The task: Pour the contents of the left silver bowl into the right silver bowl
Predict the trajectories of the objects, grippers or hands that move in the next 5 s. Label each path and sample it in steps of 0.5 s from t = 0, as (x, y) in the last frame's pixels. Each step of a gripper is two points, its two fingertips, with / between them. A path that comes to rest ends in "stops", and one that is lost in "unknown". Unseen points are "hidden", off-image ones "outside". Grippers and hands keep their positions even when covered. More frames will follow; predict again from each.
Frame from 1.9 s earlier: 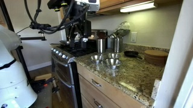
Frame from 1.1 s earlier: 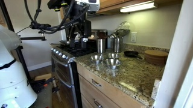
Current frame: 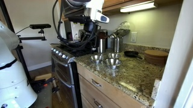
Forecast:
gripper: (92, 54)/(84, 49) (94, 53)/(87, 47) (98, 55)/(91, 49) (101, 57)/(94, 53) (102, 60)/(95, 56) (103, 61)/(96, 57) (103, 62)/(96, 58) (103, 63)/(96, 59) (102, 63)/(96, 60) (100, 63)/(98, 62) (100, 62)/(99, 61)

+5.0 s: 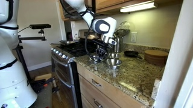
small silver bowl: (95, 59) (97, 60) (102, 59) (107, 58) (112, 57) (117, 59) (121, 59) (119, 58) (120, 56) (120, 55) (119, 55)
gripper: (100, 62)/(99, 61) (101, 62)/(101, 61) (106, 60)/(106, 60) (111, 58)/(111, 58) (117, 57)/(117, 57) (127, 57)/(126, 57) (130, 57)/(129, 57) (126, 56)/(125, 56) (128, 52)/(127, 53) (126, 50)/(125, 51) (125, 50)/(124, 51)

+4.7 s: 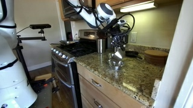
small silver bowl: (119, 55) (119, 55) (119, 54) (120, 54) (120, 54) (120, 53) (119, 52) (118, 51) (113, 49) (104, 47) (92, 48)
gripper: (125, 51)/(124, 51) (125, 50)/(124, 50) (124, 47)/(123, 48) (124, 47)/(123, 48) (125, 47)/(124, 48) (122, 47)/(122, 48) (121, 45)/(121, 46) (120, 45)/(120, 46) (119, 43)/(118, 44) (112, 43)/(111, 43) (100, 46)/(99, 46)

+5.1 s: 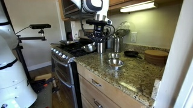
small silver bowl: (89, 48) (86, 50) (85, 53) (89, 55) (93, 57) (96, 58) (99, 59) (100, 60) (97, 61) stops
gripper: (97, 47)/(96, 47) (91, 53)/(90, 52) (92, 53)/(91, 53) (97, 54)/(96, 54) (100, 55)/(99, 55) (103, 57)/(103, 57) (108, 58)/(107, 58) (107, 59)/(106, 59) (104, 59)/(103, 59) (105, 59)/(101, 58) (108, 57)/(100, 56)

